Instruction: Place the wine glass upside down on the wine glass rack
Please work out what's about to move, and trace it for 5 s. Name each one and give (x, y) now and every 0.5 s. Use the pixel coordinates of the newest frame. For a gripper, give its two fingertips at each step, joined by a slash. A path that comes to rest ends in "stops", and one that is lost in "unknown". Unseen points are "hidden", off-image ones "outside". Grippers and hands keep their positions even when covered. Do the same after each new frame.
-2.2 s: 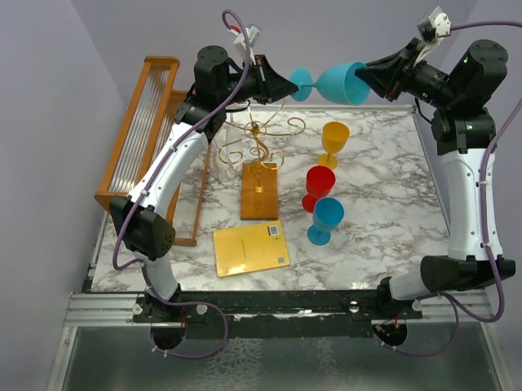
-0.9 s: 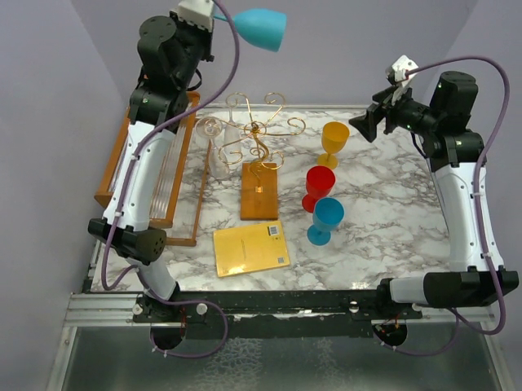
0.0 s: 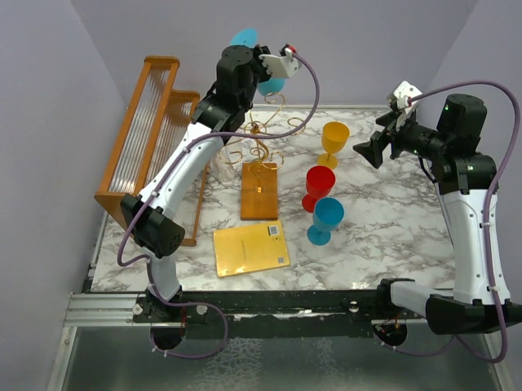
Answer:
light blue wine glass: (263, 67) (263, 94) (267, 104) (268, 115) (272, 122) (276, 125) (281, 122) (283, 120) (282, 121) (278, 123) (272, 122)
robot's left gripper: (243, 48)/(243, 49) (250, 72)/(250, 73) (253, 80)/(254, 81) (256, 88)/(256, 89) (261, 96)/(261, 97) (266, 100)/(266, 101) (272, 99)/(272, 99) (274, 95)/(274, 95) (275, 96)/(275, 97) (270, 99)/(270, 100) (268, 100)/(268, 105)

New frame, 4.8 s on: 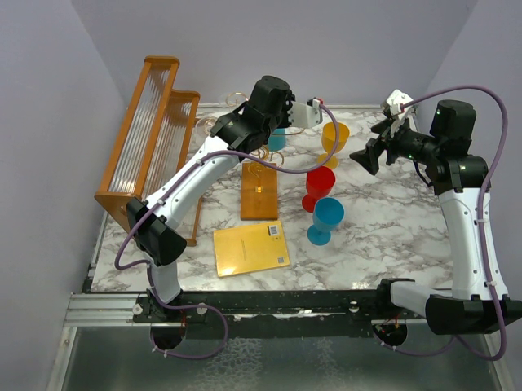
yellow wine glass: (333, 144) (333, 144) (333, 144) (333, 144) (333, 144) (333, 144) (333, 144) (333, 145) (337, 141) (350, 124) (354, 95)
robot's left gripper: (268, 100)/(268, 104) (268, 100)/(269, 107) (269, 97)/(272, 110) (267, 94)/(273, 112) (255, 84)/(273, 111) (228, 71)/(258, 100) (212, 66)/(245, 93) (212, 66)/(245, 94) (212, 66)/(245, 94) (213, 66)/(246, 93) (225, 62)/(259, 88)
robot's right gripper: (351, 154)/(371, 129) (351, 155)/(370, 130) (351, 155)/(370, 130) (350, 156)/(370, 131) (354, 147)/(377, 124) (353, 137)/(377, 121) (346, 123)/(364, 116) (341, 131)/(347, 128) (344, 131)/(345, 130) (367, 109)/(368, 108) (393, 73)/(395, 72)

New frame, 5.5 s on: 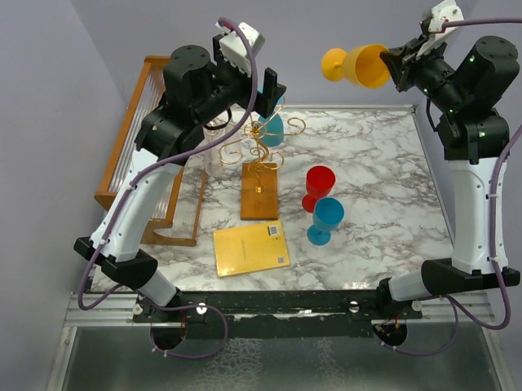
yellow wine glass: (359, 66) (341, 77) (332, 86) (329, 89) (319, 97) (291, 111) (263, 150) (251, 181) (251, 182) (250, 175) (245, 170)
robot's left gripper: (254, 65)/(285, 87) (271, 75)/(292, 83) (284, 89)/(294, 91) (291, 92)/(292, 92) (280, 89)/(280, 89) (248, 71)/(249, 71) (234, 110)/(234, 111) (239, 146)/(239, 146) (245, 146)/(245, 147) (245, 139)/(245, 139) (241, 135)/(241, 136)
robot's right gripper: (381, 52)/(382, 52) (361, 63)/(362, 62) (355, 68)/(356, 67) (354, 69)/(355, 68) (348, 79)/(358, 65) (361, 77)/(393, 46) (362, 86)/(394, 56) (363, 93)/(396, 63) (363, 94)/(396, 64) (361, 96)/(393, 66) (361, 97)/(393, 67)

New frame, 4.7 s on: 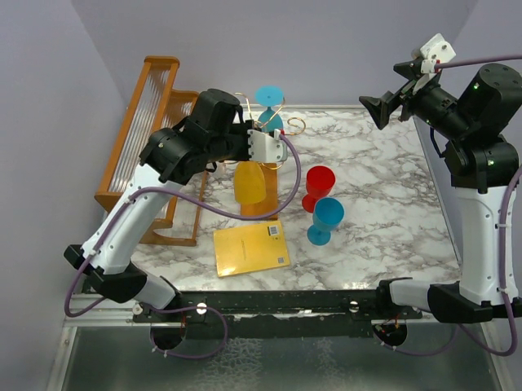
yellow wine glass: (249, 172) (243, 169) (237, 170) (231, 173) (227, 178) (230, 182) (236, 185) (239, 185) (236, 180) (238, 174) (239, 172)
robot's left gripper: (244, 137)/(244, 138) (238, 135)/(238, 136) (233, 137)/(233, 137) (229, 141)/(229, 141) (225, 144)/(225, 144) (232, 149)/(232, 150) (237, 154)/(236, 156) (238, 156)/(238, 161) (239, 157)/(239, 163) (241, 161)/(240, 172) (250, 162)/(247, 186)
robot's right gripper: (361, 96)/(393, 66) (360, 97)/(392, 67) (359, 98)/(391, 68) (359, 98)/(391, 68) (359, 98)/(391, 68) (358, 100)/(389, 71) (358, 100)/(389, 71) (358, 100)/(389, 71) (358, 102)/(388, 72) (358, 103)/(388, 73) (355, 111)/(383, 82)

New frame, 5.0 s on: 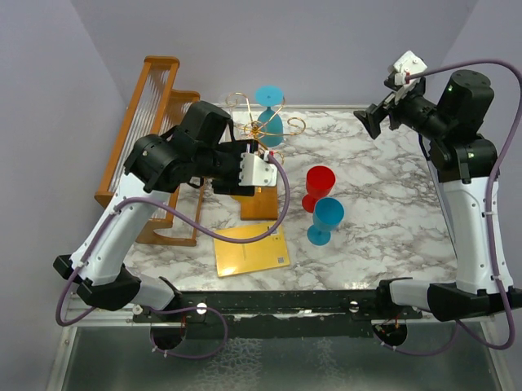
red wine glass: (318, 187) (318, 187) (318, 187) (319, 187) (340, 163) (370, 119) (388, 63) (361, 51) (332, 70) (323, 85) (319, 91)
robot's left gripper: (249, 162)/(247, 186) (258, 152)/(258, 188) (258, 138)/(263, 174) (255, 136)/(261, 172) (254, 134)/(260, 170) (246, 116)/(260, 153) (229, 91)/(258, 118) (236, 79)/(264, 99) (257, 77)/(279, 88) (270, 83)/(282, 88) (278, 89)/(279, 90)
robot's right gripper: (355, 111)/(384, 82) (344, 123)/(367, 99) (325, 166)/(339, 151) (325, 174)/(332, 168) (337, 158)/(338, 157) (380, 106)/(381, 105) (406, 45)/(408, 44) (382, 39)/(384, 38) (354, 55)/(356, 53) (343, 68)/(345, 67) (340, 73)/(341, 72)

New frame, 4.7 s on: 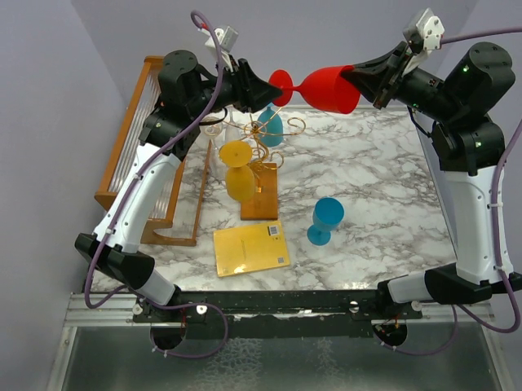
red wine glass: (321, 89) (315, 91) (294, 84) (272, 66) (289, 62) (307, 66) (313, 89) (313, 114) (307, 134) (300, 143) (296, 145)
robot's left gripper: (273, 87)/(281, 90) (278, 90)/(278, 90) (262, 83)/(263, 83) (227, 56)/(227, 57) (227, 34)/(228, 34) (268, 43)/(269, 43) (291, 62)/(291, 63) (298, 88)/(298, 89) (297, 109)/(298, 109) (292, 110)/(292, 110) (289, 114)/(290, 115)
robot's right gripper: (342, 71)/(343, 69) (339, 74)/(340, 73) (335, 84)/(345, 70) (346, 87)/(369, 64) (369, 87)/(398, 65) (383, 90)/(413, 71) (387, 91)/(417, 75) (387, 91)/(416, 76) (385, 93)/(414, 77) stops

